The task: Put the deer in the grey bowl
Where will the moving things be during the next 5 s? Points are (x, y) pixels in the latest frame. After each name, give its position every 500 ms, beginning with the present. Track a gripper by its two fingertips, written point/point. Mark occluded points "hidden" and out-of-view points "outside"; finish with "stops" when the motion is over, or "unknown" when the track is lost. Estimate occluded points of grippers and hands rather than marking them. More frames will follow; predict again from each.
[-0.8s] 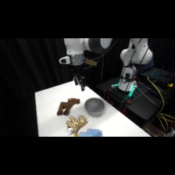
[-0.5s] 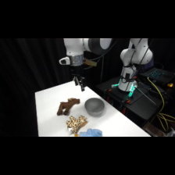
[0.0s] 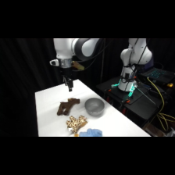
brown plush deer: (68, 106) (68, 106) (68, 106) (67, 104) (67, 103) (70, 90) (80, 87) (88, 97) (91, 103) (90, 104) (90, 104)
black robot gripper: (66, 85)/(71, 91) (63, 94)/(66, 100) (65, 104)/(67, 110) (66, 103)/(67, 107) (67, 101)/(68, 104) (71, 88)/(72, 90) (82, 85)/(84, 87) (92, 95)/(93, 97) (94, 101)/(96, 104) (91, 100)/(95, 105) (87, 87)/(93, 93)

